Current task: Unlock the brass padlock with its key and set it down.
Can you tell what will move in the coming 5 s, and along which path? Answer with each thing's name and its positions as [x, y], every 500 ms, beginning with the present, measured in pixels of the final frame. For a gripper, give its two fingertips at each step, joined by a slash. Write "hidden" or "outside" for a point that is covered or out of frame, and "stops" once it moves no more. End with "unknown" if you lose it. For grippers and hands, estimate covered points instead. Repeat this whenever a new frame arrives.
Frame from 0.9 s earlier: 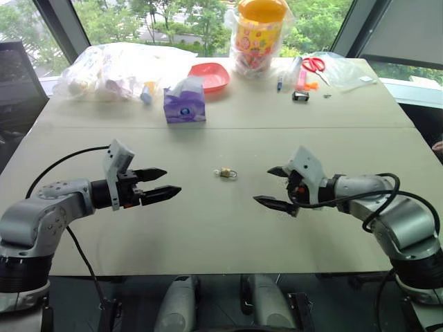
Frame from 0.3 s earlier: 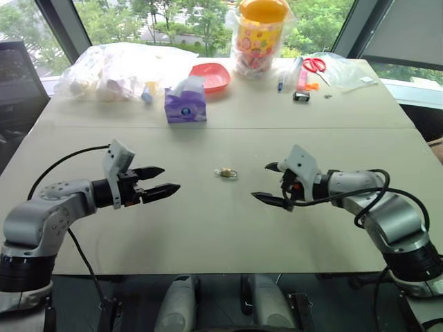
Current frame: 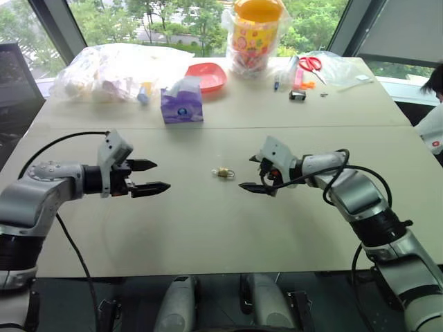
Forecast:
brass padlock: [228, 173] [226, 173] [224, 173] [222, 143] [221, 137] [221, 142] [220, 150] [220, 152] [218, 146] [216, 141] [216, 140]
small silver key: [215, 172] [215, 172] [213, 173] [210, 141] [209, 134] [209, 139] [208, 147] [207, 149] [205, 145] [203, 140] hidden
left gripper: [158, 165]/[171, 185] [161, 170]/[174, 192] [167, 165]/[180, 186] [191, 143]/[197, 150] [206, 131]/[210, 136] [209, 136]/[212, 140] [210, 145]/[211, 147] [210, 147]/[211, 151] [207, 142]/[211, 149] [204, 138]/[211, 148] [207, 137]/[213, 145]
right gripper: [248, 160]/[238, 185] [230, 162]/[223, 184] [220, 168]/[216, 179] [217, 137]/[215, 147] [216, 130]/[214, 142] [215, 136]/[213, 147] [214, 144]/[212, 156] [214, 146]/[212, 157] [213, 140]/[211, 152] [211, 134]/[211, 146] [215, 130]/[213, 148]

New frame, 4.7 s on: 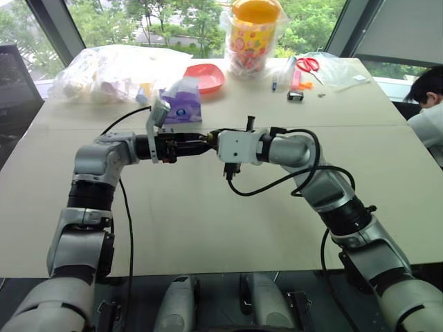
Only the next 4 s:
brass padlock: [216, 140] [215, 141] [215, 142] [213, 144] [214, 146] [215, 148] [222, 156] [233, 167] [242, 180]
left gripper: [206, 136]/[213, 146] [207, 137]/[213, 145] [209, 139]/[214, 144] [207, 140]/[212, 145] [209, 142]/[214, 148] [210, 144]/[216, 150] [217, 151]/[223, 156] [230, 161]/[234, 165] [240, 168]/[244, 170]
right gripper: [211, 133]/[210, 145] [218, 128]/[215, 150] [224, 124]/[219, 155] [233, 133]/[227, 151] [227, 138]/[224, 150] [221, 144]/[220, 149] [230, 153]/[230, 157] [249, 164]/[248, 168] [263, 174]/[261, 177]

